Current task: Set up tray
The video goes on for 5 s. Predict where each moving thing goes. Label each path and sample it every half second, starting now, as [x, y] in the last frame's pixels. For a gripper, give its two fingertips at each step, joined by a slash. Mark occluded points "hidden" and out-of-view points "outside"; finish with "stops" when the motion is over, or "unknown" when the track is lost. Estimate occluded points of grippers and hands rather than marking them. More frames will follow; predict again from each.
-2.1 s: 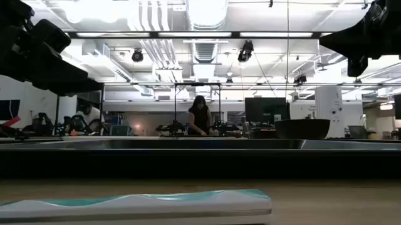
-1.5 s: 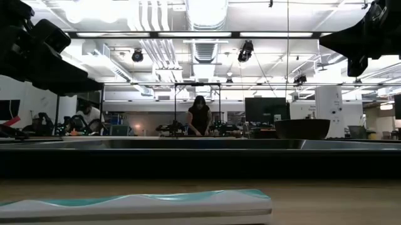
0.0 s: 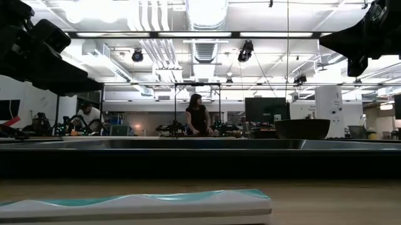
robot's left gripper: [99, 93]/[88, 87] [99, 93]/[88, 87] [104, 88]/[96, 79] [118, 45]/[115, 32] [104, 40]/[112, 31] [57, 12]/outside [18, 29]/[28, 13] outside outside outside outside
robot's right gripper: [318, 42]/[318, 42] [318, 42]/[318, 42] [319, 40]/[319, 40] [318, 42]/[318, 42] [318, 57]/[318, 57] [317, 62]/[317, 63] [317, 30]/[314, 41] [315, 33]/[311, 44] [313, 34]/[309, 46] [313, 37]/[309, 47] [314, 41]/[310, 50]

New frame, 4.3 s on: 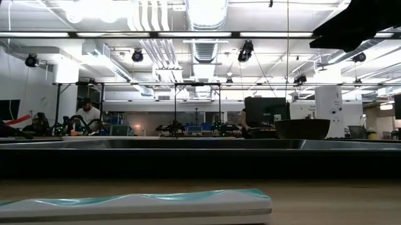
beige mug: hidden hidden hidden hidden hidden hidden [110, 36] [96, 97] [122, 106] [123, 113] [124, 120]
robot's left gripper: outside outside outside outside outside outside [114, 36]/[114, 36] [99, 87]/[99, 87] [121, 98]/[121, 98] [127, 111]/[127, 111] [130, 113]/[130, 113]
robot's right gripper: [313, 35]/[309, 46] [314, 41]/[310, 49] [315, 41]/[310, 50] [315, 42]/[311, 50] [315, 45]/[312, 52] [321, 45]/[313, 53] [327, 49]/[316, 58] [326, 50]/[314, 59] [323, 44]/[312, 55] [326, 62]/[315, 71] [328, 73]/[317, 80]

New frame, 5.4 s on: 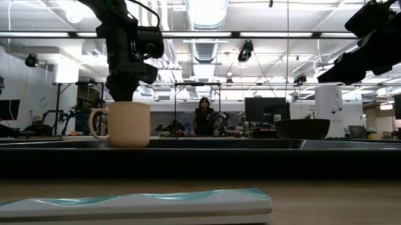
robot's left gripper: [125, 116]/[125, 116] [126, 111]/[127, 110] [108, 87]/[109, 85] [86, 102]/[85, 102] [95, 103]/[93, 104] [86, 117]/[84, 119] [88, 126]/[84, 126] [93, 134]/[89, 135] [91, 142]/[87, 142] [97, 145]/[94, 147] [98, 144]/[98, 144]
robot's right gripper: [328, 73]/[317, 80] [328, 72]/[317, 80] [328, 72]/[317, 80] [329, 74]/[318, 82] [329, 74]/[318, 83] [329, 75]/[319, 83] [329, 74]/[319, 83] [329, 75]/[319, 83] [330, 77]/[319, 85] [336, 75]/[323, 85] [336, 75]/[323, 85]

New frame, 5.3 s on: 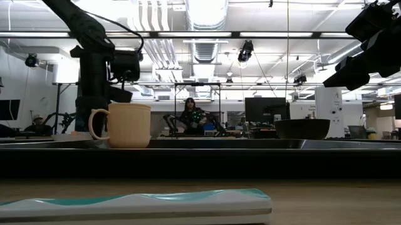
white plate: [101, 137] [113, 108] [136, 76] [184, 47] [197, 64] [204, 109] [202, 129] [209, 130] [206, 137] [204, 142] [206, 144]
robot's left gripper: [96, 139]/[96, 139] [106, 102]/[106, 102] [133, 57]/[133, 57] [180, 12]/[180, 12] [189, 40]/[189, 40] [195, 84]/[195, 84] [185, 134]/[185, 134] [203, 124]/[203, 124] [195, 134]/[195, 134] [200, 141]/[200, 141] [200, 106]/[199, 103]
robot's right gripper: [336, 76]/[323, 85] [335, 73]/[322, 82] [334, 72]/[322, 81] [332, 72]/[321, 81] [323, 50]/[314, 60] [326, 58]/[316, 67] [324, 62]/[315, 69] [323, 63]/[315, 69] [324, 63]/[315, 70] [324, 62]/[315, 69] [322, 55]/[314, 63]

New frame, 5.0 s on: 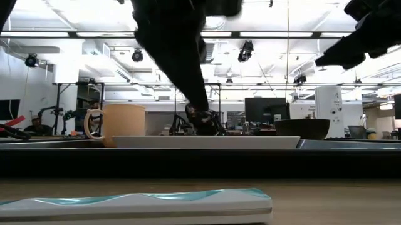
dark bowl: [302, 130] [302, 130] [302, 130] [302, 130] [302, 130] [304, 130] [309, 123] [291, 90] [240, 75] [204, 103] [204, 113]
robot's left gripper: [200, 106]/[199, 103] [175, 51]/[175, 50] [138, 48]/[137, 46] [133, 51]/[132, 49] [128, 58]/[127, 57] [130, 50]/[128, 47] stops
robot's right gripper: [322, 55]/[314, 63] [305, 51]/[309, 54] [273, 89]/[285, 91] [272, 111]/[285, 111] [285, 117]/[295, 118] [290, 123]/[295, 123] [292, 118]/[292, 118] [278, 72]/[278, 72] [237, 37]/[237, 37] [204, 82]/[204, 82] [204, 95]/[204, 95]

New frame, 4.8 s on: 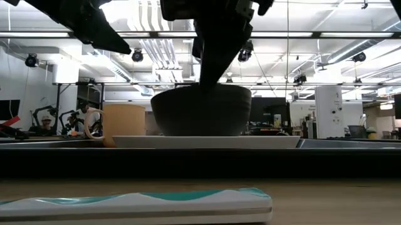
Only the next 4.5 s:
robot's left gripper: [130, 52]/[129, 50] [129, 52]/[128, 50] [128, 52]/[127, 49] [137, 63]/[138, 63] [153, 94]/[157, 92] [159, 120]/[164, 119] [163, 120]/[168, 118] [156, 125]/[164, 121] [155, 136]/[169, 129] [159, 144]/[174, 136]
robot's right gripper: [203, 94]/[203, 94] [210, 97]/[210, 98] [197, 31]/[196, 39] [196, 46]/[200, 50] [209, 62]/[215, 61] [214, 60]/[220, 59] [218, 48]/[223, 47] [219, 45]/[223, 44] stops

